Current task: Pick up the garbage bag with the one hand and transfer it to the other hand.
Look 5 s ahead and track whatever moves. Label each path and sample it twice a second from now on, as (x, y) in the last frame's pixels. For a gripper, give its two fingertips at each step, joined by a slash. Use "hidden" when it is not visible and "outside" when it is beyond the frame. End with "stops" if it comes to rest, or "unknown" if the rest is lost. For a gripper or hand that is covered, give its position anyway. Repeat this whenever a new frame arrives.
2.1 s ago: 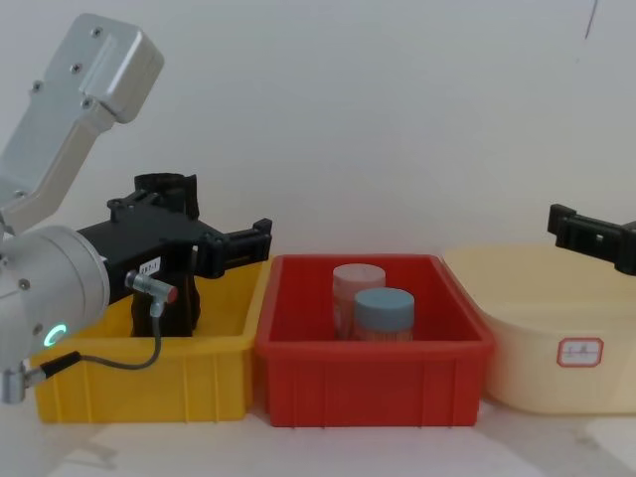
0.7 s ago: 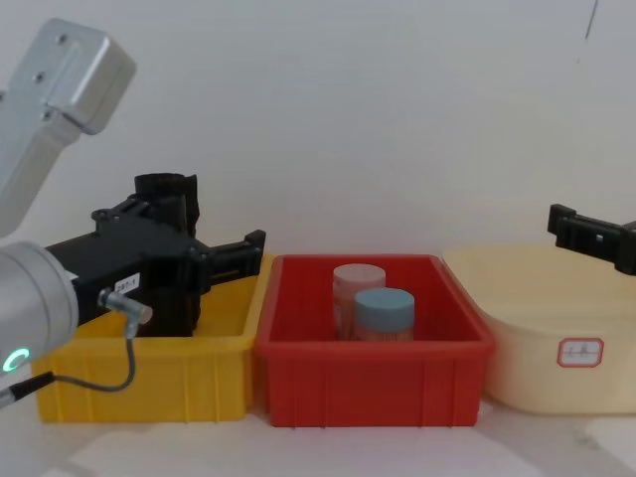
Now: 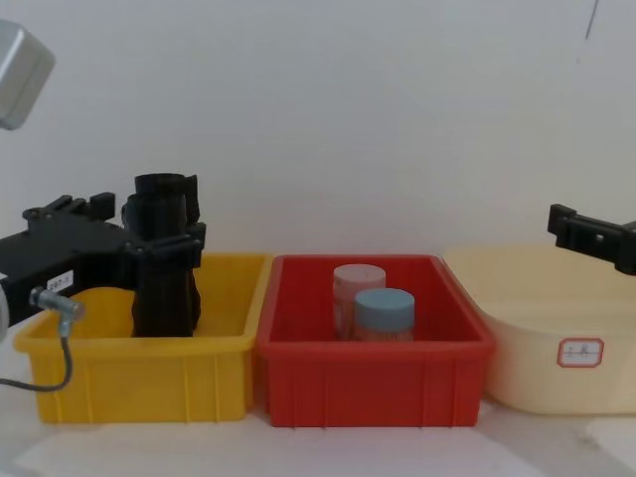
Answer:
black garbage bag roll: (162, 286) (162, 286) (162, 286) (162, 286) (161, 285) (181, 262) (209, 184) (249, 114) (306, 89) (368, 90) (427, 99)
robot's left gripper: (112, 200)/(198, 233) (91, 223)/(176, 248) (108, 223)/(188, 239) (121, 224)/(194, 235) (151, 225)/(192, 230) (182, 203)/(210, 208) (219, 122)/(244, 132) (263, 43)/(287, 55) (315, 20)/(338, 27) (379, 21)/(403, 24) (437, 29)/(462, 31)

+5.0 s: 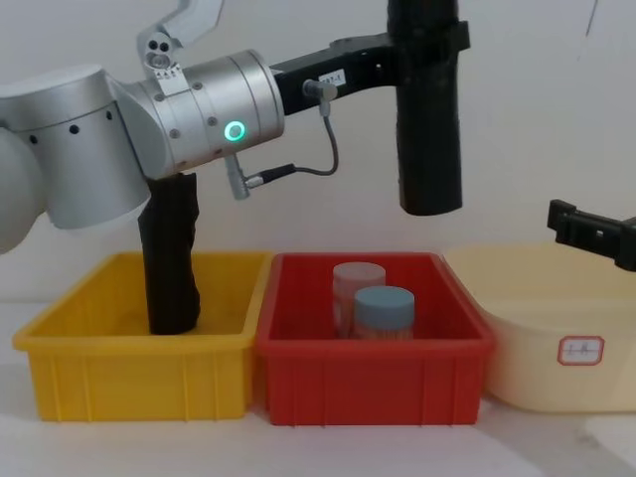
black garbage bag roll: (427, 99) (443, 102) (458, 104) (474, 106) (478, 106) (477, 105) (473, 106) (471, 107) (471, 107) (475, 105) (478, 103)
robot's left gripper: (437, 29)/(462, 31) (467, 29)/(493, 29) (482, 23)/(508, 22) (487, 20)/(513, 20) (492, 19)/(518, 19) (491, 19)/(517, 19) (487, 27)/(514, 27) (485, 32)/(511, 32) (480, 31)/(506, 31) (477, 30)/(503, 29) (472, 28)/(511, 27)
robot's right gripper: (555, 220)/outside (528, 208)/(613, 186) (453, 219)/(536, 190) (436, 217)/(517, 194) (450, 213)/(531, 193) (448, 213)/(529, 193) (443, 208)/(523, 189) (439, 203)/(519, 187) (432, 199)/(506, 188) (443, 193)/(490, 187) (446, 191)/(493, 186)

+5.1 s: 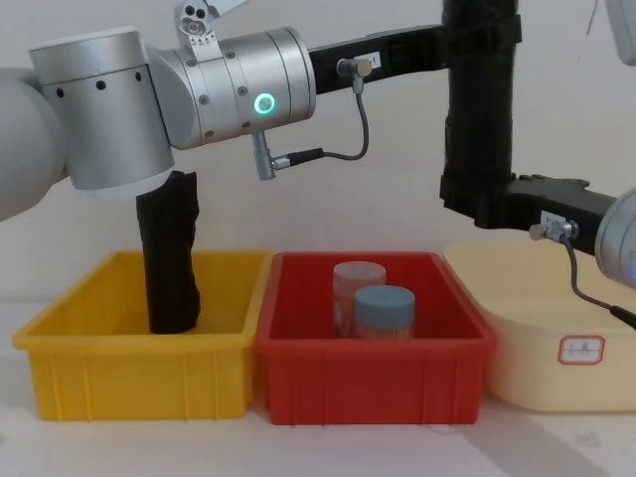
black garbage bag roll: (479, 102) (511, 131) (543, 138) (565, 164) (579, 206) (594, 249) (601, 262) stops
robot's left gripper: (470, 28)/(514, 27) (459, 28)/(524, 25) (454, 27)/(519, 23) (443, 22)/(508, 17) (397, 17)/(460, 12) (327, 13)/(388, 9) (280, 26)/(340, 21) (247, 47)/(307, 45) (226, 69)/(286, 70) (220, 76)/(280, 78) (218, 78)/(278, 80)
robot's right gripper: (447, 191)/(493, 186) (456, 190)/(503, 185) (478, 183)/(524, 178) (514, 185)/(560, 181) (555, 207)/(605, 202) (582, 215)/outside (581, 191)/outside (537, 197)/(616, 185) (453, 227)/(531, 209) (388, 239)/(465, 221) (351, 267)/(426, 248)

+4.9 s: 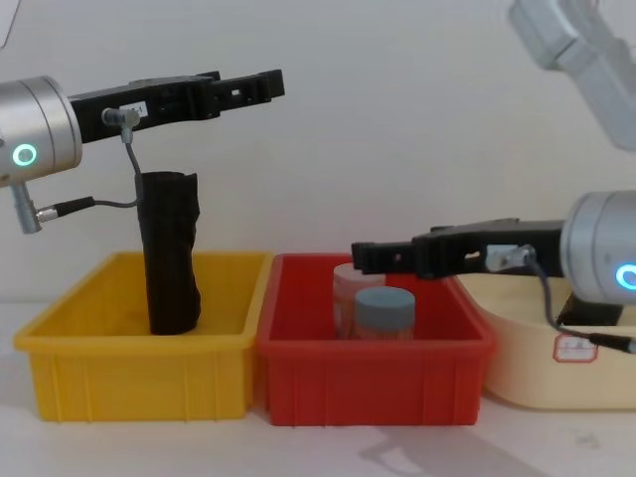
black garbage bag roll: (602, 266) (602, 266) hidden hidden hidden hidden (633, 323) stops
toothpick jar with blue lid: (384, 337) (384, 337) (384, 337) (388, 335) (402, 330) (413, 303) (436, 238) (494, 209) (565, 245) (524, 288) (511, 297)
robot's right gripper: (358, 260)/(432, 242) (342, 293)/(414, 269) (350, 303)/(420, 278) (355, 314)/(423, 289) (374, 316)/(419, 300) (379, 299)/(425, 284) (399, 214)/(447, 206) (465, 161)/(515, 156) (544, 171)/(594, 166) (562, 178)/outside (549, 140)/(625, 136)

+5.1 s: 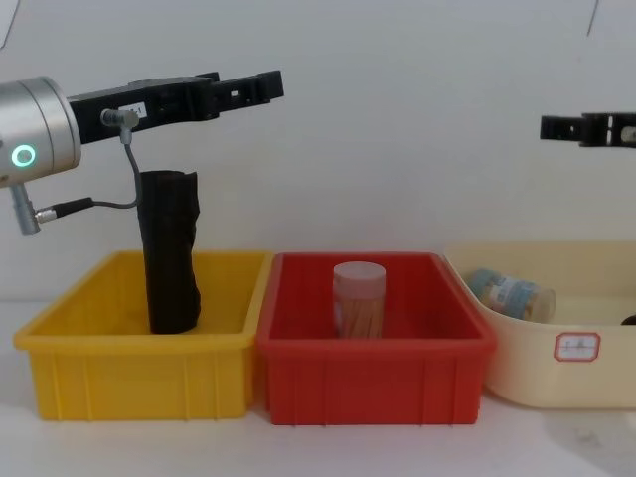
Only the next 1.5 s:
robot's left gripper: (218, 78)/(278, 81) (217, 97)/(280, 104) (209, 154)/(280, 174) (192, 188)/(271, 218)
robot's right gripper: (544, 132)/(621, 129) (545, 138)/(623, 134) (553, 169)/(634, 161) (555, 202)/outside

